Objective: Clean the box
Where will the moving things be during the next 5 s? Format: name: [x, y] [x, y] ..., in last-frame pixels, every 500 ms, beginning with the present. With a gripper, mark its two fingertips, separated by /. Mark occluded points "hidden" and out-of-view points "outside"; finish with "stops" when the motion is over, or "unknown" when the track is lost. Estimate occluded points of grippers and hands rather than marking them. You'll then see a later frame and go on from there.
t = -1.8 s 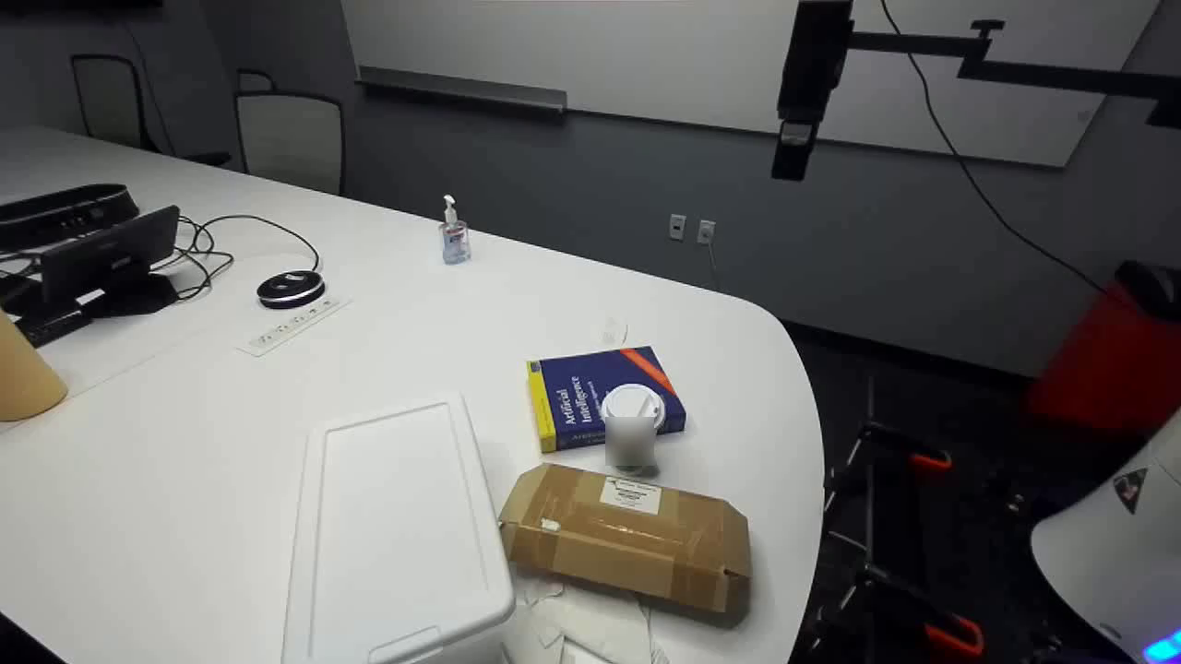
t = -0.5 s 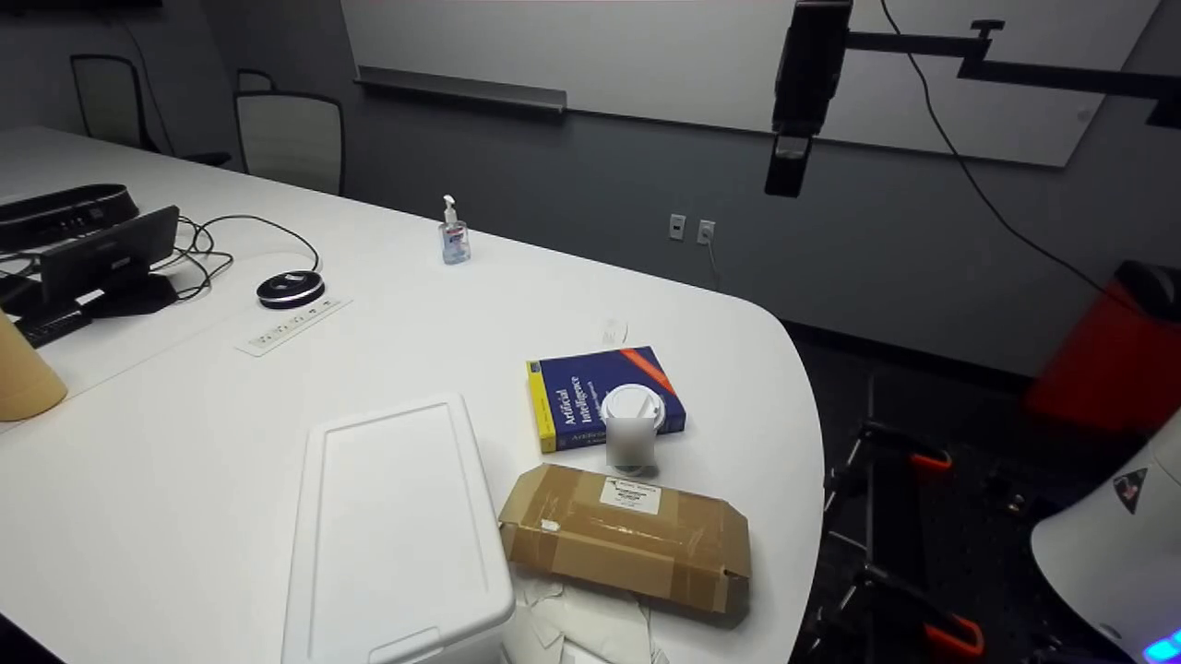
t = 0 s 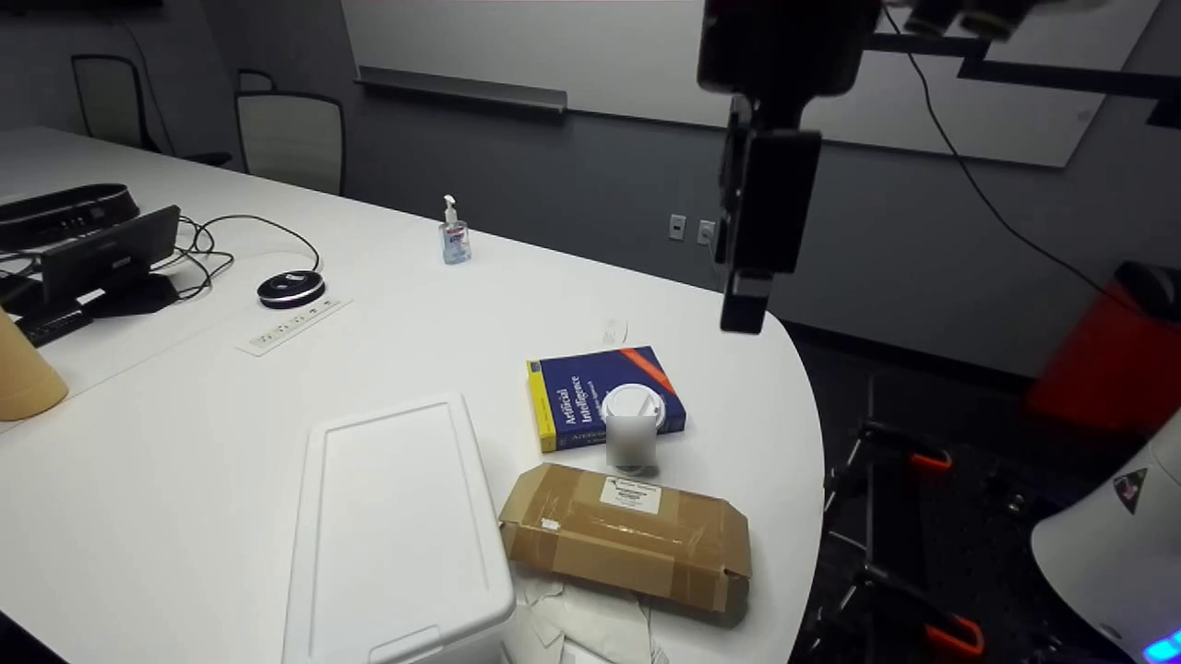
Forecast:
gripper: [725, 262]/[735, 322] [668, 390]/[674, 479] [648, 473]/[647, 570] [654, 541]/[641, 645] [658, 557]/[641, 659] [660, 579]/outside [635, 625]/outside [610, 643]/outside [597, 642]/outside [583, 640]/outside [573, 641]/outside

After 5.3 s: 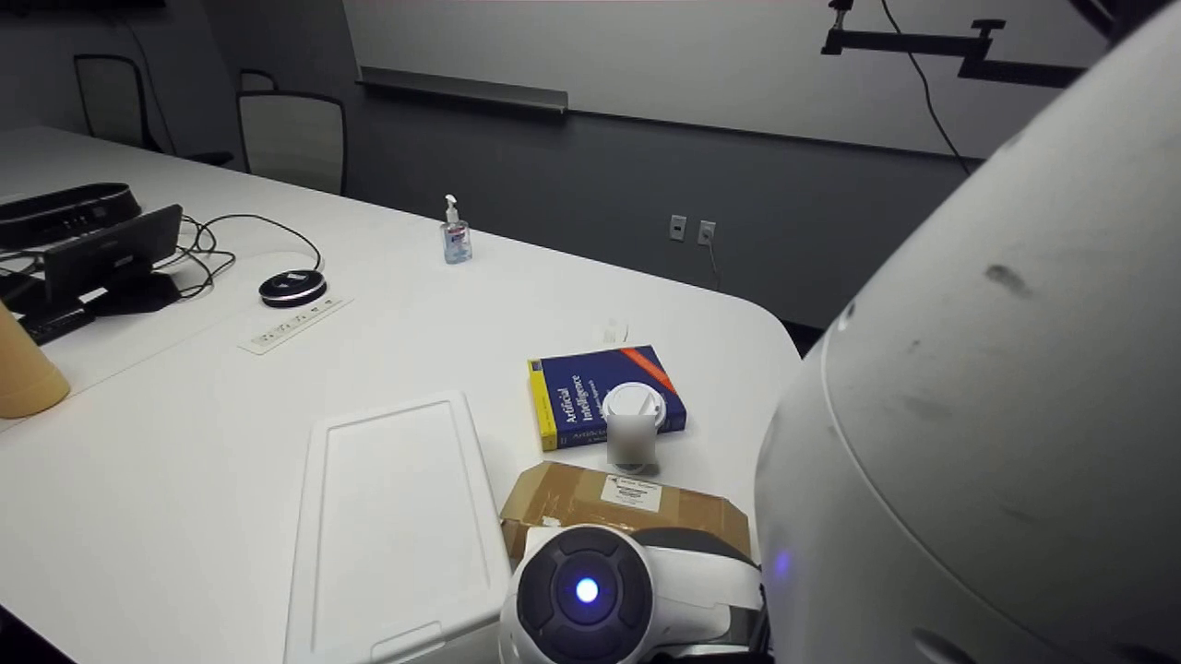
brown cardboard box: [626, 539] [626, 539] [626, 539] hidden [626, 539] [626, 539] [626, 539] [626, 539] [617, 536] [594, 532] [580, 529]
white lidded plastic bin: [399, 544] [399, 544] [399, 544] [399, 544] [399, 544] [399, 544] [399, 544] [399, 544] [397, 544] [386, 544] [375, 546]
gripper: [550, 658]/outside [531, 662]/[530, 662] [531, 652]/[530, 652] [542, 631]/[541, 632] [556, 563]/[555, 563] [601, 513]/[600, 514] [628, 514]/[628, 515] [648, 527]/[647, 527] [642, 526]/[641, 527] [608, 522]/[607, 522] [592, 517]/[591, 517]

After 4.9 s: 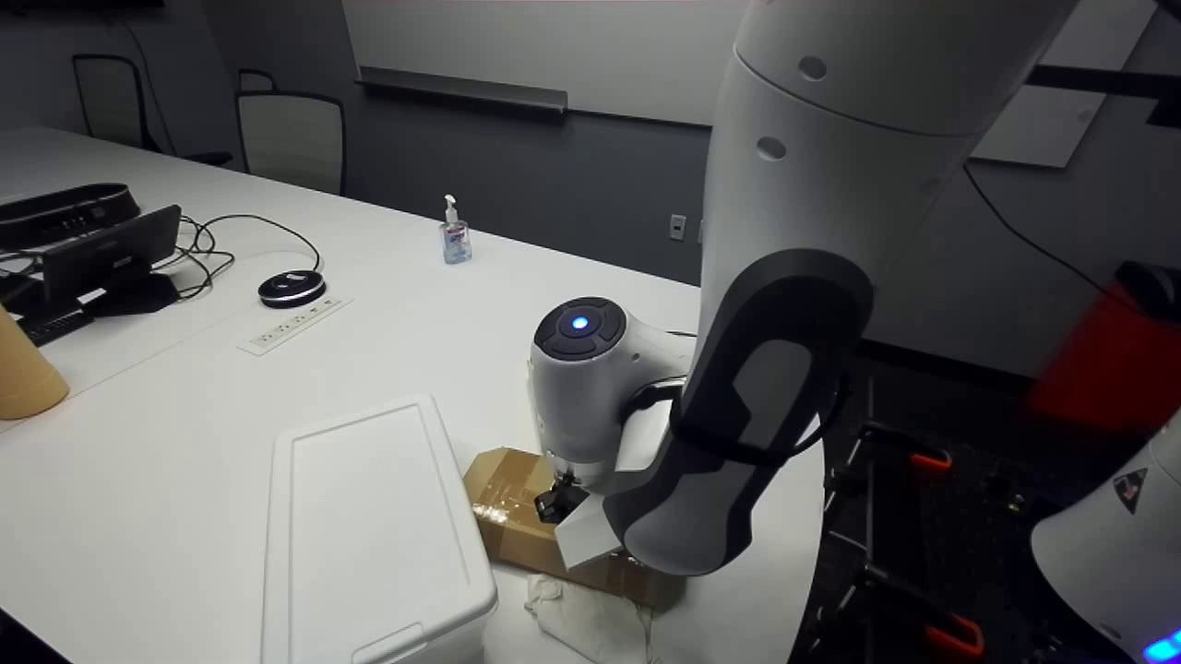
brown cardboard box: [576, 529] [591, 529] [594, 555] [582, 534] [596, 540] [597, 547] stops
gripper: [590, 518]/[590, 519] [612, 519]/[611, 520] [607, 548]/[606, 548] [596, 523]/[595, 524] [624, 526]/[623, 527] [613, 549]/[612, 549] [596, 516]/[595, 517] [622, 504]/[621, 505] [633, 539]/[632, 540] [610, 544]/[609, 545] [599, 525]/[598, 526]

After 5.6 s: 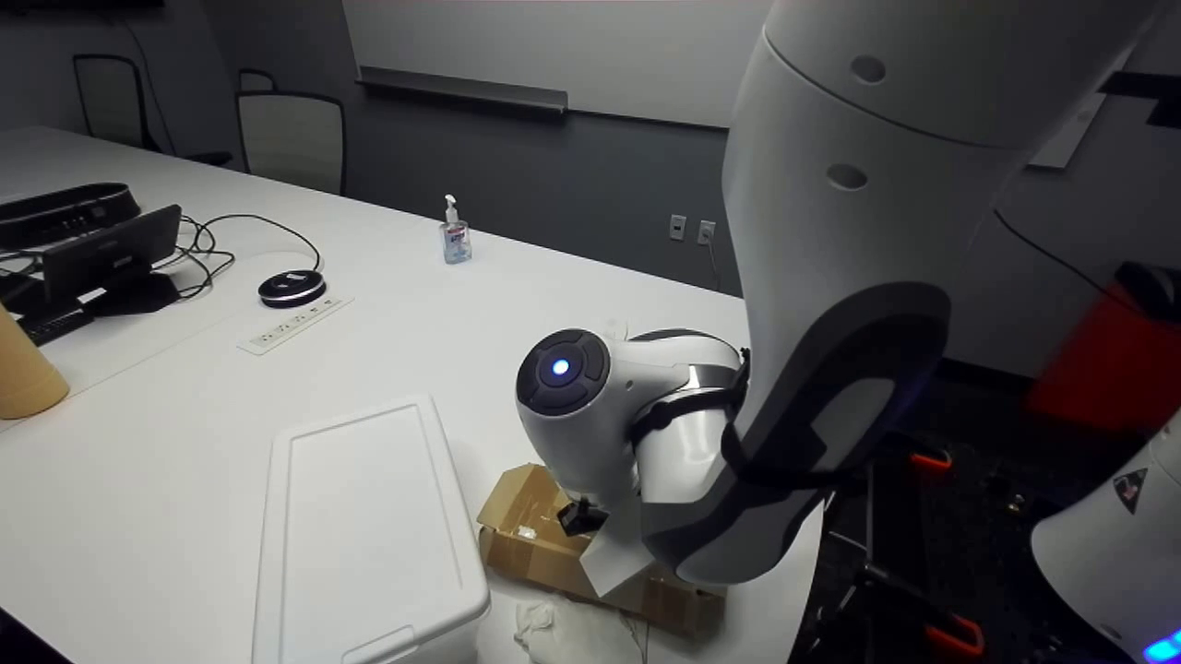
white paper napkin: hidden hidden hidden hidden hidden hidden hidden [563, 609] [568, 642] hidden hidden
gripper: [616, 515]/[615, 516] [624, 540]/[623, 541] [610, 550]/[609, 550] [589, 531]/[588, 531] [600, 515]/[599, 516] [601, 542]/[600, 543] [574, 544]/[574, 545] [569, 612]/[568, 613] outside outside outside

